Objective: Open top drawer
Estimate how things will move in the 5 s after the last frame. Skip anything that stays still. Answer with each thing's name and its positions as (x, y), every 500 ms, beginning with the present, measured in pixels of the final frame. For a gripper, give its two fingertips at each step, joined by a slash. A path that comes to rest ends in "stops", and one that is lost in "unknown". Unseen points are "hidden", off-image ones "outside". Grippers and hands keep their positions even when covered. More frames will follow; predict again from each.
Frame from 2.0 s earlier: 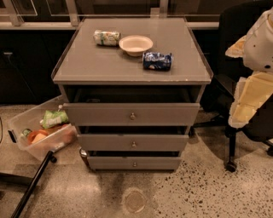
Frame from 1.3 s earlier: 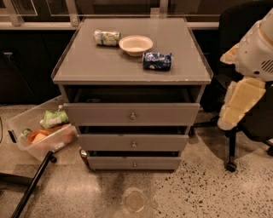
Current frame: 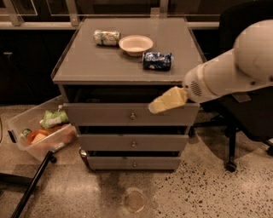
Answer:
white gripper with yellow fingers: (151, 109)/(184, 76) (161, 97)/(189, 74) (169, 89)/(194, 73) (160, 97)/(186, 82) (143, 111)/(170, 96) (138, 110)/(161, 99) (138, 100)/(160, 93) (135, 97)/(156, 92) (132, 94)/(153, 90) (132, 92)/(152, 88) (133, 92)/(152, 89)

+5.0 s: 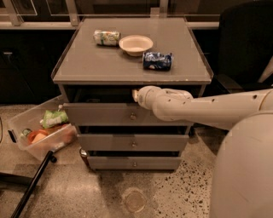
grey wooden drawer with knob: (133, 93) (133, 93) (133, 93) (133, 94) (133, 95) (132, 96) (132, 98) (132, 99) (133, 100) (132, 105) (132, 109)
white gripper with yellow fingers: (133, 92)/(152, 89) (133, 94)/(152, 91) (134, 96)/(153, 93) (136, 99)/(154, 94) (137, 100)/(155, 95) (137, 100)/(156, 95) (138, 101)/(157, 96) (138, 103)/(157, 96) (136, 106)/(158, 95) (133, 113)/(158, 94) (129, 120)/(157, 93)

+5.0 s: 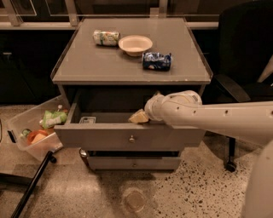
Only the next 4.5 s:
grey wooden drawer with knob: (132, 109) (132, 115) (132, 116) (132, 117) (132, 121) (131, 124) (131, 127) (131, 132) (131, 135) (131, 138)
white gripper with yellow fingers: (129, 120)/(157, 93) (130, 127)/(156, 94) (131, 129)/(155, 97) (133, 133)/(153, 102) (137, 138)/(152, 107) (141, 142)/(152, 111) (144, 146)/(153, 116) (145, 152)/(154, 122) (146, 156)/(156, 127) (147, 158)/(157, 131)

